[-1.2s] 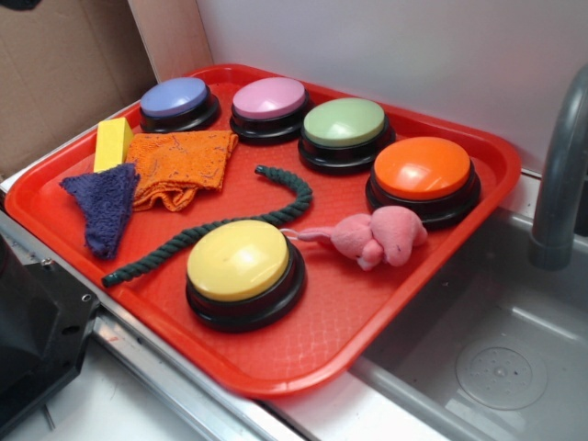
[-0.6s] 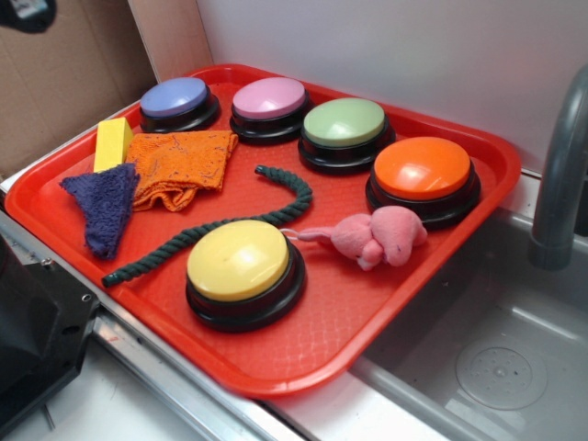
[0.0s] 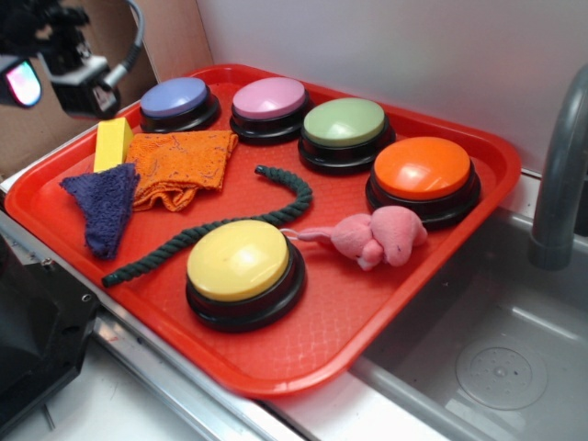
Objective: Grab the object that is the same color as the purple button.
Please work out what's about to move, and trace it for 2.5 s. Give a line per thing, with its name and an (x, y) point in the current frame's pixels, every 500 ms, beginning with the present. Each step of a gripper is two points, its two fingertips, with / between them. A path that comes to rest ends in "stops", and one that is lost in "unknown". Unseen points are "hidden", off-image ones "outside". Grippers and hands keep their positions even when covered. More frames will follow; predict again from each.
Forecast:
robot's right gripper: (38, 105)/(102, 112) (51, 171)/(118, 177) (64, 208)/(126, 209) (73, 218)/(124, 215) (89, 214)/(123, 213) (104, 171)/(128, 172)

